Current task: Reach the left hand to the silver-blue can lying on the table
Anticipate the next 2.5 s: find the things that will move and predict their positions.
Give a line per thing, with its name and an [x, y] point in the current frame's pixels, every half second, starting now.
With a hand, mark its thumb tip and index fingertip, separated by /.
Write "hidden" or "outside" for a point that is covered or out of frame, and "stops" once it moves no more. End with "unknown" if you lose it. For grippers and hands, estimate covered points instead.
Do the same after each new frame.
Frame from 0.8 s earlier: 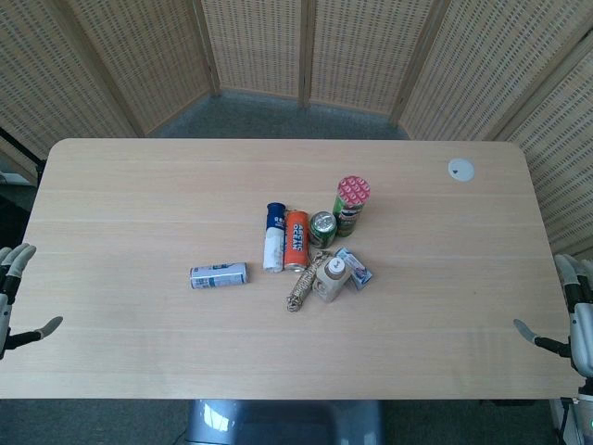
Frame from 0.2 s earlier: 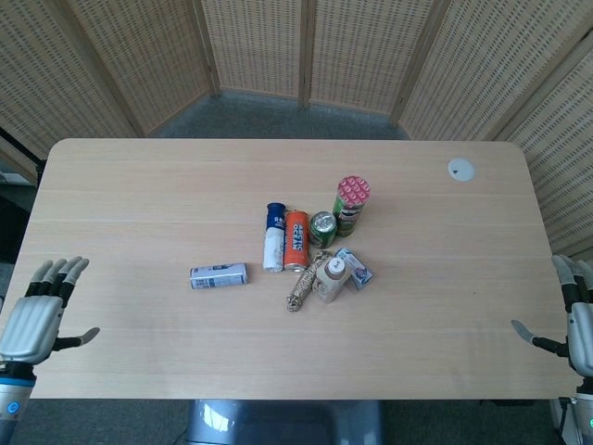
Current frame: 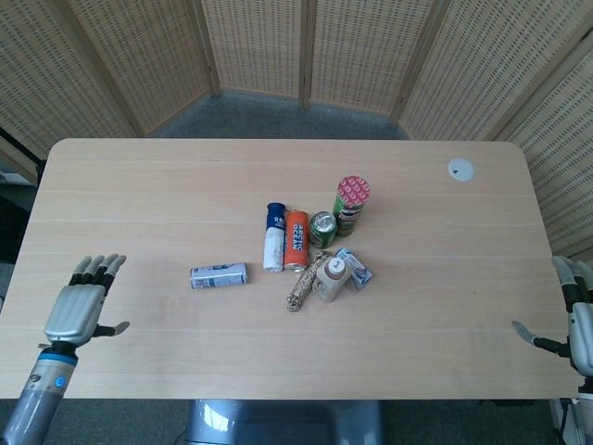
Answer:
left robot hand: [129, 323]/[124, 257] [188, 307]/[194, 246] [214, 304]/[220, 247] [219, 299]/[226, 259] [222, 291]/[228, 264] [224, 281]/[229, 254]

